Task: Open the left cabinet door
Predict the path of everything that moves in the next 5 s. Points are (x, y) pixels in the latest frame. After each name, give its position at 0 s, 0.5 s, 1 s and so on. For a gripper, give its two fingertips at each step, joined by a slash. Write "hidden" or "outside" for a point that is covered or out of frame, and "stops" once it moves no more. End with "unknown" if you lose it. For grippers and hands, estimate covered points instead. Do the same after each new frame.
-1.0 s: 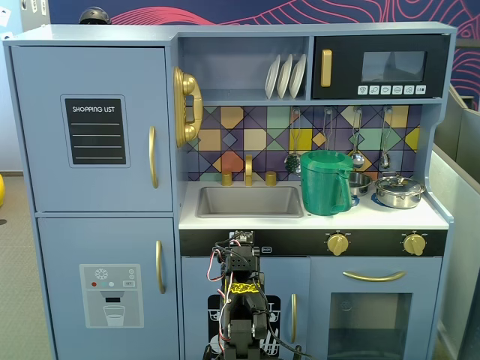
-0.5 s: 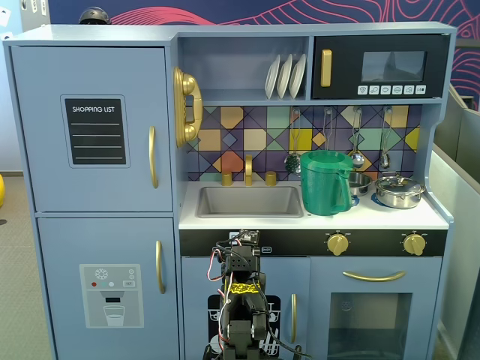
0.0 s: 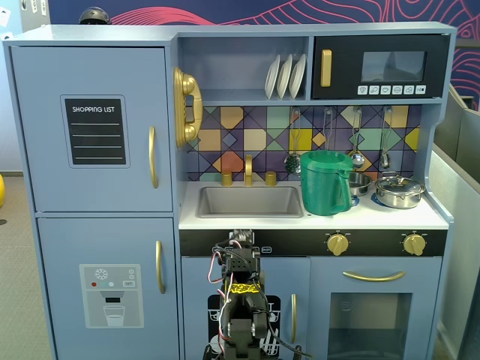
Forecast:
blue cabinet door with shopping list: (95, 128) (95, 128) (95, 128) (95, 128) (95, 129) (94, 131) (88, 137) (89, 136) (89, 136) (77, 142) (68, 147)
gripper: (250, 305)/(250, 305) (215, 220)/(215, 220) (181, 179)/(178, 180) (165, 176)/(153, 183) (157, 159)/(146, 165) (125, 167)/(117, 175) (113, 179)/(105, 189) (160, 177)/(152, 185) (188, 178)/(180, 184) (137, 184)/(131, 191) (90, 201)/(85, 210)

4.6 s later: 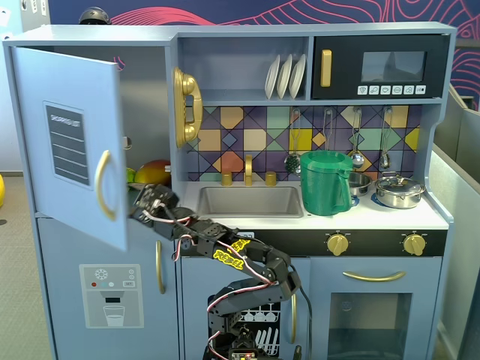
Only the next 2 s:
blue cabinet door with shopping list: (74, 144) (66, 147) (59, 151) stops
gripper: (122, 188)/(116, 196) (98, 195)/(93, 204) (256, 265)/(250, 267) (256, 317)/(251, 317) (251, 320)/(245, 320)

